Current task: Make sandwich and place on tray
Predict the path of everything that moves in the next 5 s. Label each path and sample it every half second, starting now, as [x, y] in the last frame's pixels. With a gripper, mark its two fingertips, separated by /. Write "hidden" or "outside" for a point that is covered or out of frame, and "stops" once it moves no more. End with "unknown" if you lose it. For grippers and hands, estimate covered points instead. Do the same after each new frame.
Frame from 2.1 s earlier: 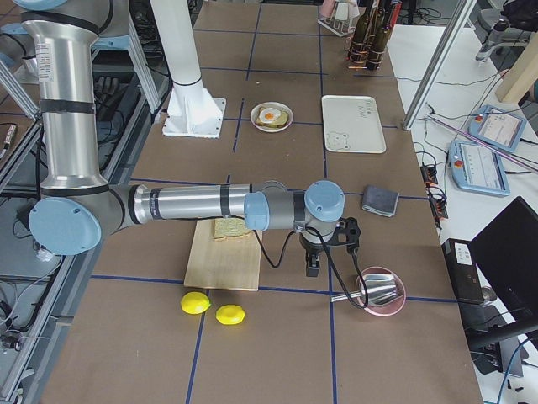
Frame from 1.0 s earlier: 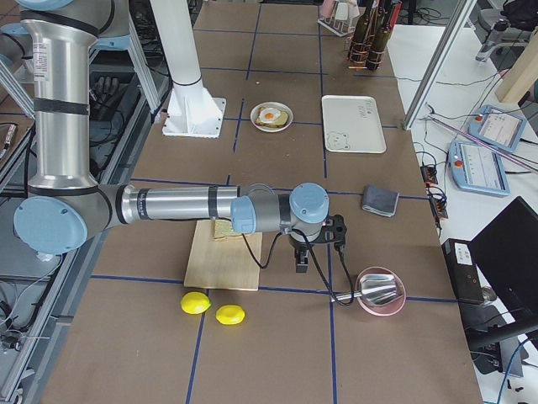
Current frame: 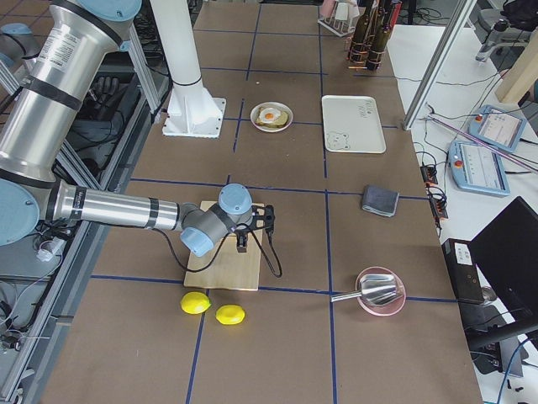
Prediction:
plain bread slice: [232, 226] [232, 226] [232, 226] [234, 221] [239, 212] [244, 202] [252, 175] [261, 143] [271, 112] stops
robot's right gripper: [245, 223]/[245, 246] [238, 219]/[237, 239] [236, 225]/[235, 242] [235, 230]/[234, 239] [235, 227]/[235, 229] [244, 202]/[244, 203] [273, 160]/[272, 161] [280, 123]/[280, 124] [272, 107]/[271, 108] [269, 110]/[269, 110] [270, 112]/[269, 114]

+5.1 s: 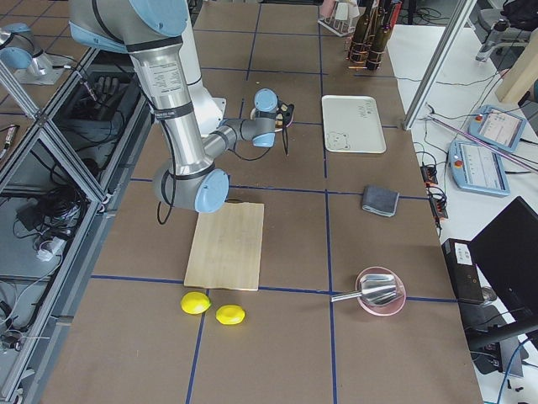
plain bread slice: [272, 111] [272, 111] [272, 111] [272, 111] [272, 111] [274, 111] [279, 110] [283, 109] [295, 109] [324, 111] [350, 112]
round white plate: [272, 117] [272, 117] [272, 117] [272, 117] [272, 117] [273, 117] [277, 116] [281, 116] [293, 116] [322, 118] [348, 120]
toast with fried egg: [272, 118] [272, 118] [272, 118] [272, 118] [272, 118] [273, 118] [277, 117] [281, 117] [292, 117] [321, 118] [346, 120]
robot's left gripper: outside [303, 15]/[298, 16] [287, 50]/[285, 51] [267, 88]/[267, 92] [267, 96]/[268, 99] [270, 100]/[271, 103] [272, 105]/[272, 107] [273, 103]/[273, 104] [281, 103]/[282, 103] [312, 113]/[312, 113] [329, 111]/[330, 111]
robot's right gripper: [271, 111]/[269, 115] [285, 108]/[278, 124] [301, 133]/[291, 154] [297, 168]/[291, 191] [295, 176]/[288, 199] [294, 177]/[287, 200] [293, 178]/[286, 201] [293, 178]/[286, 201] [292, 179]/[285, 202] [289, 183]/[282, 206] [287, 183]/[280, 207]

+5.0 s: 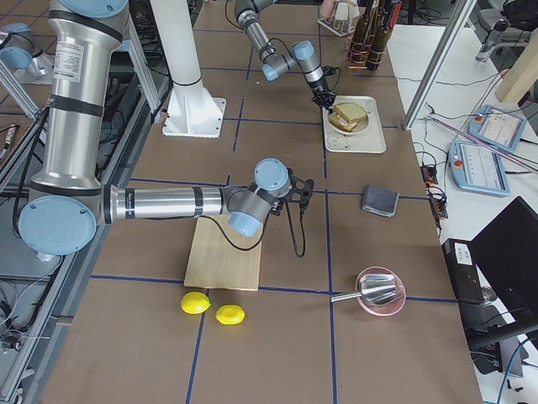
robot's left gripper: [329, 111]/[330, 111] [329, 111]/[333, 111] [318, 104]/[325, 104] [302, 80]/[306, 82] [305, 46]/[304, 49] [316, 3]/[313, 7] outside outside stops
robot's right gripper: [287, 183]/[280, 207] [287, 183]/[280, 207] [288, 184]/[281, 208] [290, 193]/[283, 218] [293, 220]/[290, 247] [302, 233]/[302, 261] [299, 227]/[301, 256] stops

